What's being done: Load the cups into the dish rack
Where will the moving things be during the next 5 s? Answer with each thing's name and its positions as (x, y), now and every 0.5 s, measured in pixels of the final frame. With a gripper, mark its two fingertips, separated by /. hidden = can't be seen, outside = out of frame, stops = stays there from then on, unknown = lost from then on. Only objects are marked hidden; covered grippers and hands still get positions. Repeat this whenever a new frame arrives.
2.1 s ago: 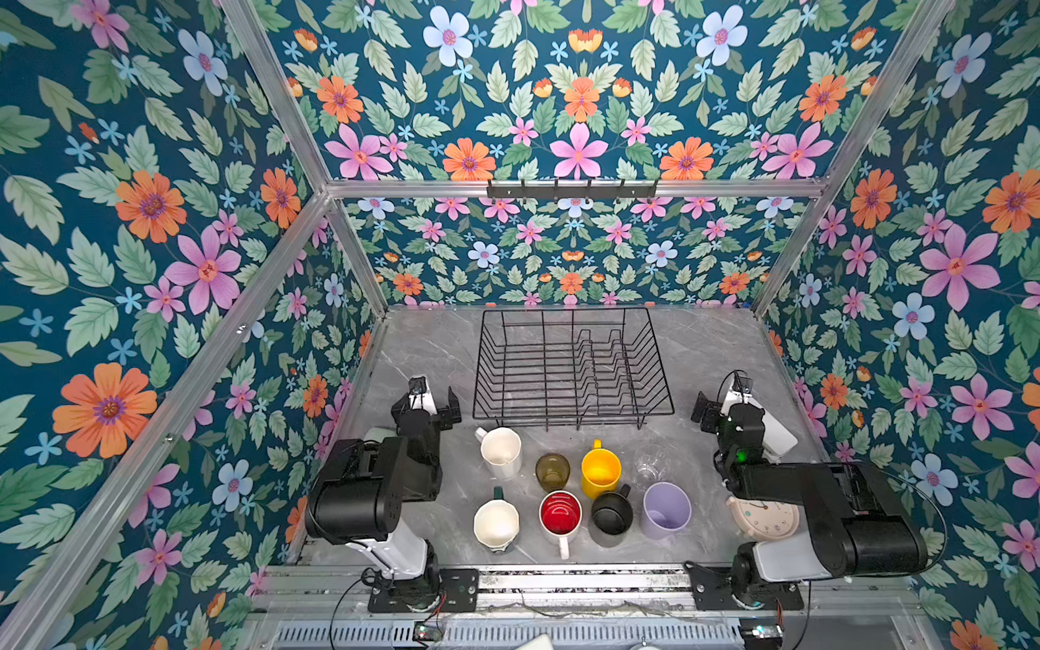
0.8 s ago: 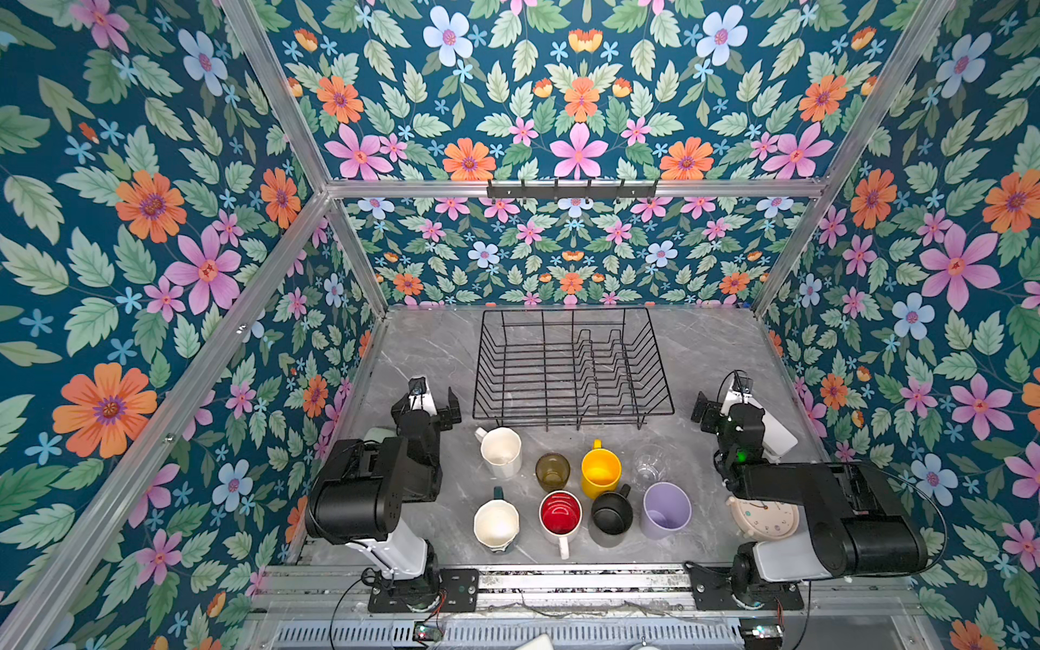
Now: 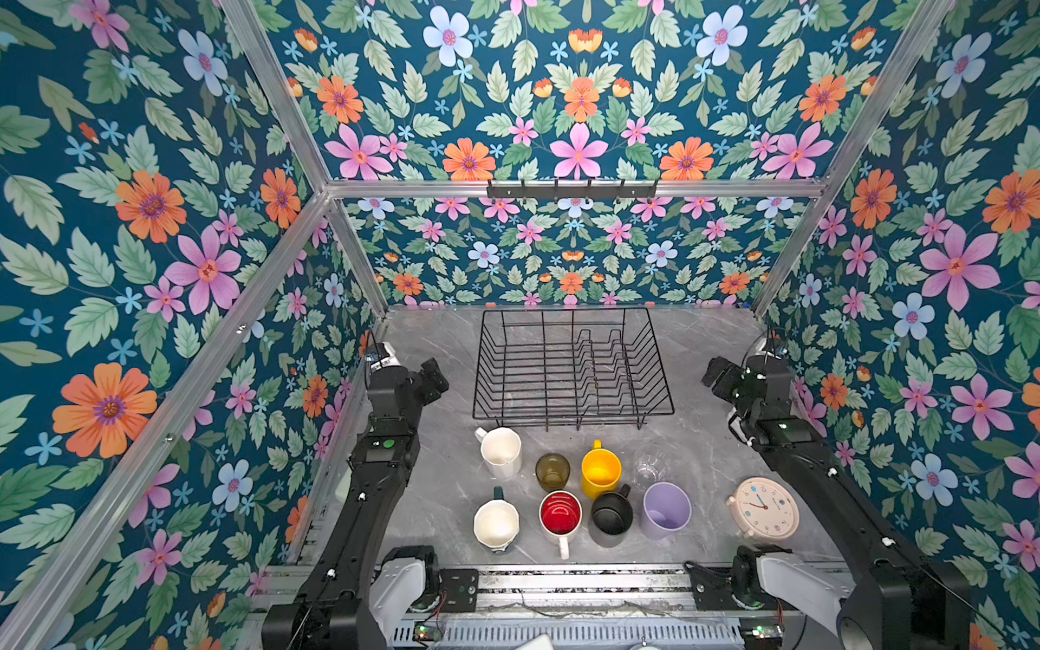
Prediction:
white mug: (501, 452) (501, 452) (501, 452) (501, 452) (501, 452) (496, 450) (486, 442) (466, 418) (540, 386) (580, 383) (585, 383)
robot's left gripper: (401, 379)/(435, 362) (430, 443)/(457, 427) (458, 457)/(485, 446) (470, 460)/(493, 451) (474, 456)/(491, 450) (481, 453)/(485, 452) (471, 457)/(473, 456) (453, 422)/(455, 422) (530, 380)/(532, 381) (561, 374)/(562, 375) (567, 374)/(568, 375)
robot's right gripper: (713, 362)/(751, 382) (695, 368)/(733, 384) (688, 372)/(726, 386) (685, 377)/(722, 391) (682, 382)/(719, 395) (682, 388)/(719, 400) (682, 385)/(719, 397) (679, 372)/(714, 383) (642, 357)/(654, 363) (629, 372)/(630, 373) (616, 384)/(614, 380)

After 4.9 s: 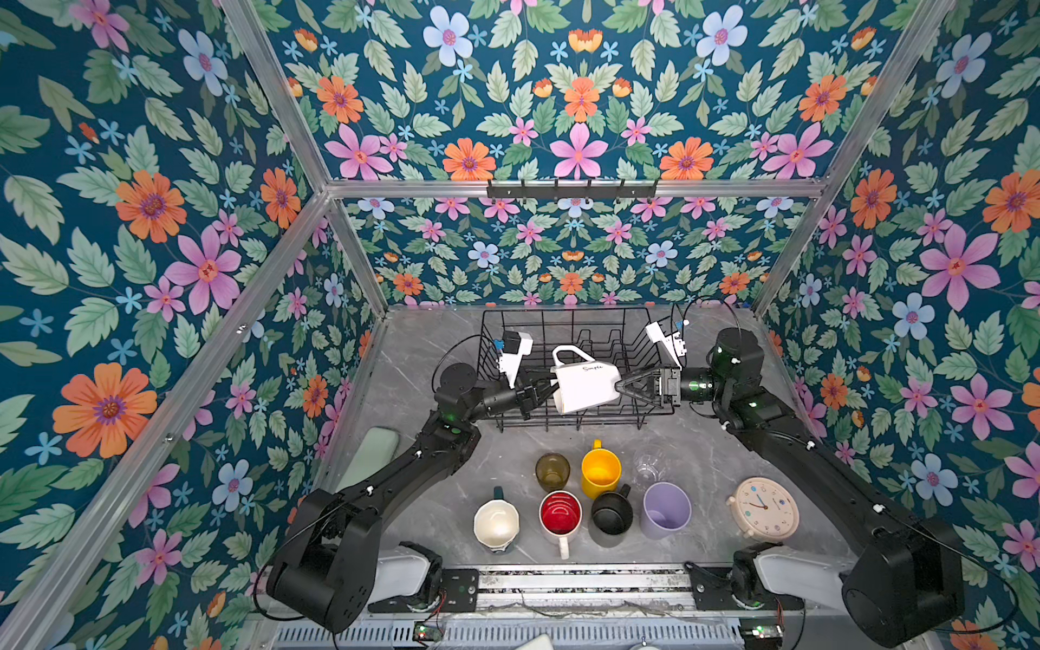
robot's right gripper: (617, 384)/(615, 380) (602, 385)/(601, 380) (587, 385)/(587, 380) (579, 390)/(578, 384) (577, 396)/(574, 391) (577, 403)/(573, 396) (579, 402)/(576, 394) (583, 406)/(580, 396) (585, 402)/(585, 390) (583, 389)/(583, 379) (578, 393)/(577, 384)

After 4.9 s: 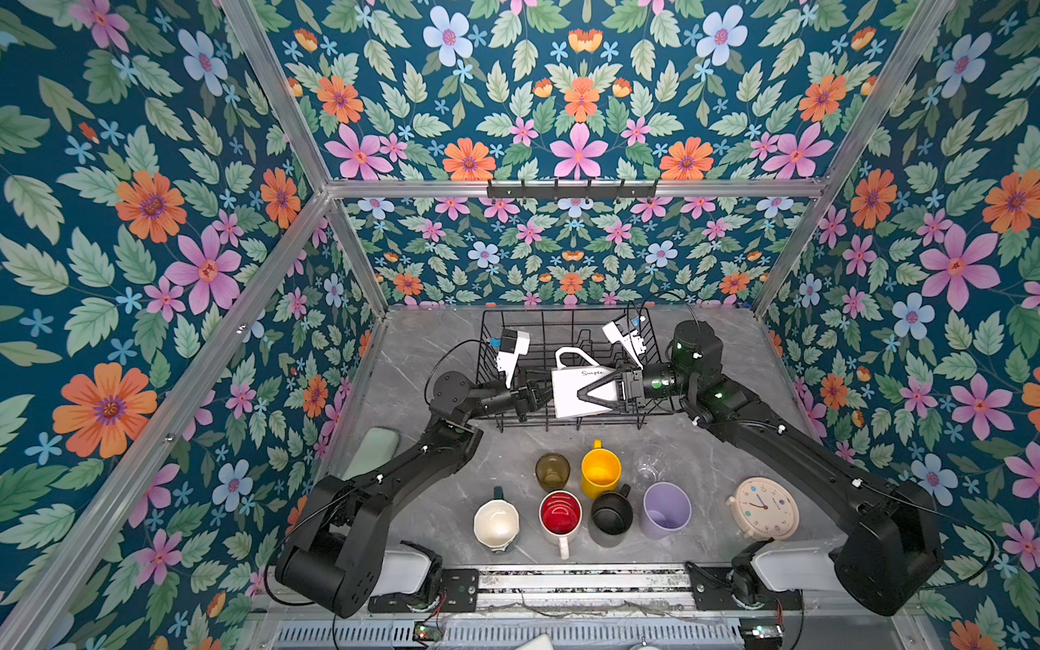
white mug: (583, 388) (582, 387) (582, 387) (579, 381) (597, 368) (622, 353) (633, 341) (632, 333) (629, 331) stops
robot's left gripper: (570, 377)/(571, 378) (571, 377)/(571, 378) (571, 376)/(572, 378) (569, 373)/(569, 374) (563, 361)/(568, 376) (522, 344)/(541, 359) (461, 354)/(499, 353) (436, 369)/(480, 365) (428, 376)/(473, 372) stops
robot's right gripper: (579, 393)/(577, 383) (576, 394)/(574, 386) (576, 394)/(574, 386) (574, 386)/(573, 381) (579, 379)/(582, 378) (615, 353)/(633, 355) (624, 337)/(653, 338) (622, 330)/(652, 329) (618, 331)/(648, 328) (614, 334)/(642, 330) (612, 338)/(639, 335)

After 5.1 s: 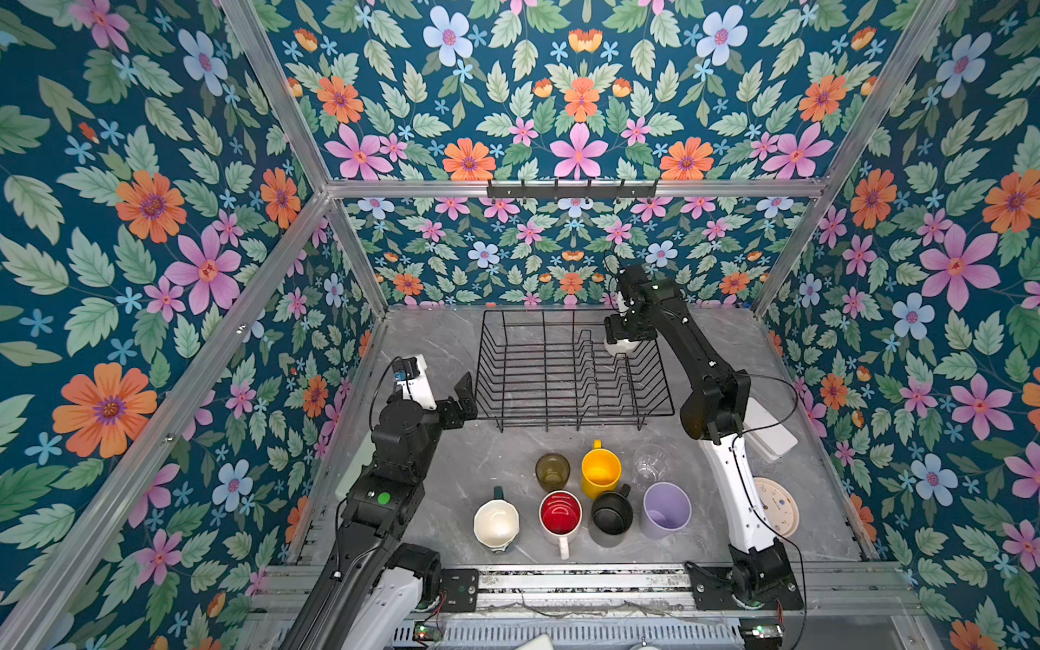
robot's left gripper: (425, 381)/(471, 376) (425, 381)/(470, 376) (425, 382)/(471, 376) (423, 382)/(469, 376) (424, 403)/(466, 394) (453, 459)/(482, 452) (457, 498)/(483, 491) (465, 503)/(489, 498) (474, 504)/(498, 502) (476, 509)/(499, 510) (481, 515)/(500, 516)
robot's right gripper: (611, 340)/(638, 337) (609, 342)/(636, 340) (607, 342)/(636, 340) (606, 338)/(637, 336) (614, 328)/(647, 327) (625, 346)/(658, 347) (630, 358)/(663, 359) (631, 362)/(664, 363) stops

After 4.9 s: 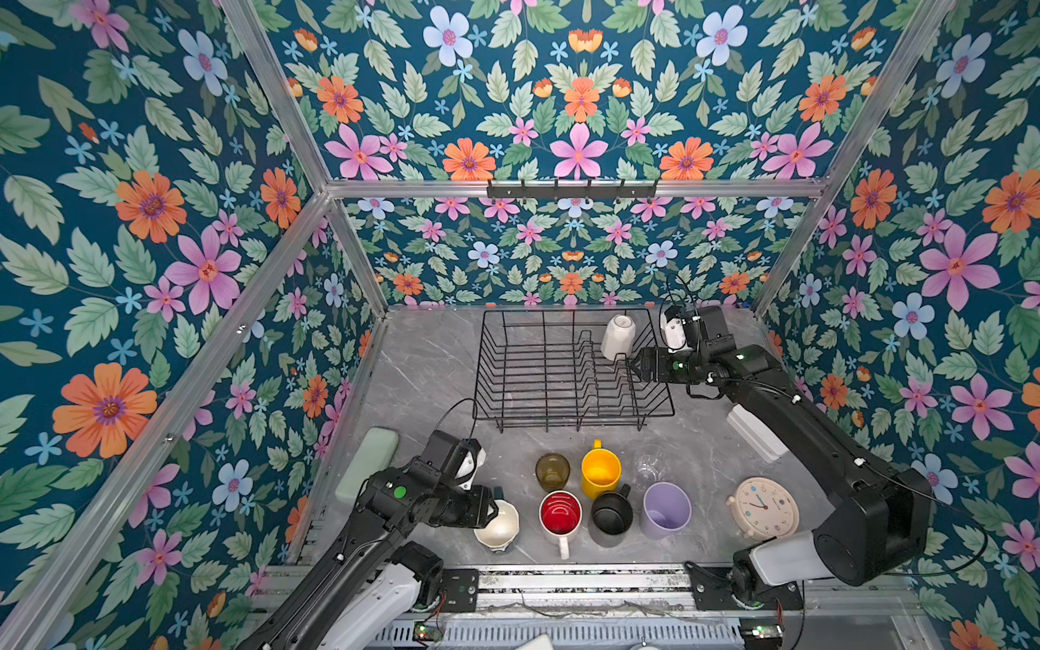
dark green mug with cream interior: (496, 523) (497, 523) (506, 514) (506, 490) (512, 435) (552, 412) (569, 401) (579, 395) stops
robot's left gripper: (480, 514)/(499, 515) (485, 514)/(498, 515) (491, 513)/(495, 513) (487, 491)/(489, 491) (490, 427)/(492, 427) (532, 403)/(534, 405) (539, 378)/(540, 379) (552, 384)/(552, 385) stops
robot's right gripper: (633, 366)/(666, 367) (635, 369)/(669, 370) (636, 372)/(669, 373) (636, 371)/(670, 372) (628, 365)/(658, 366) (613, 375)/(630, 372) (614, 377)/(617, 369) (618, 378)/(614, 365) (610, 396)/(601, 376) (595, 406)/(587, 386) (583, 405)/(576, 386)

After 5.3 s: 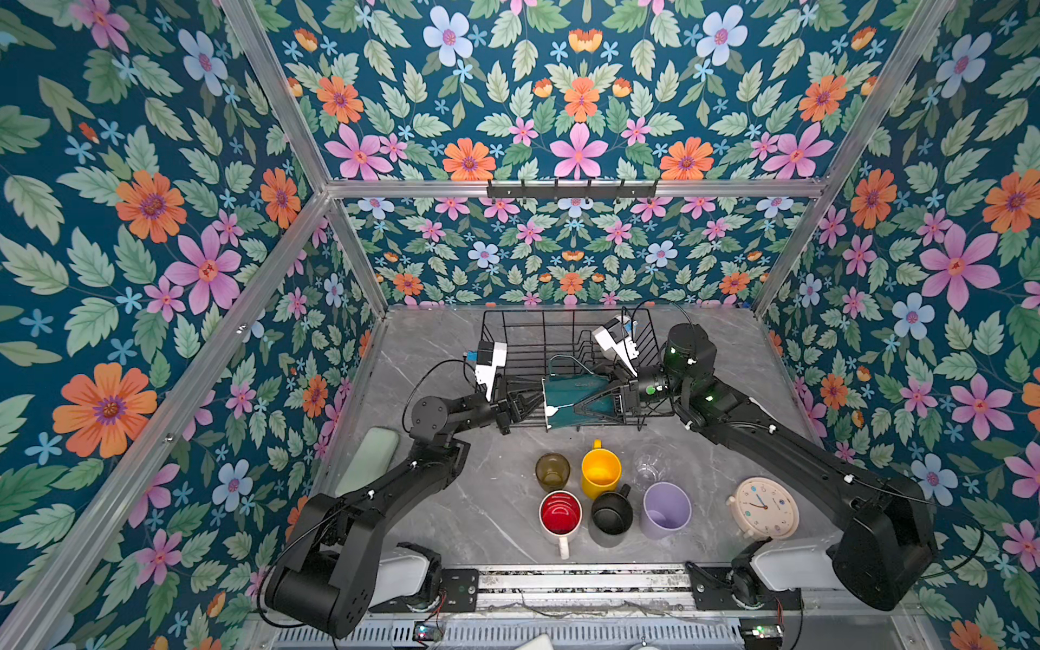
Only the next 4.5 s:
dark green mug with cream interior: (577, 398) (572, 396) (572, 396) (570, 393) (578, 384) (594, 369) (603, 355) (605, 342) stops
robot's left gripper: (553, 386)/(553, 387) (551, 385)/(551, 386) (551, 383)/(551, 385) (550, 381)/(551, 382) (547, 372)/(551, 389) (531, 362)/(545, 387) (477, 357)/(513, 365) (451, 370)/(492, 370) (448, 374)/(490, 374) (443, 377)/(486, 376)
robot's right gripper: (575, 405)/(567, 386) (566, 407)/(558, 389) (565, 406)/(558, 390) (563, 401)/(558, 387) (564, 393)/(564, 384) (590, 368)/(599, 364) (598, 355)/(623, 354) (594, 341)/(623, 339) stops

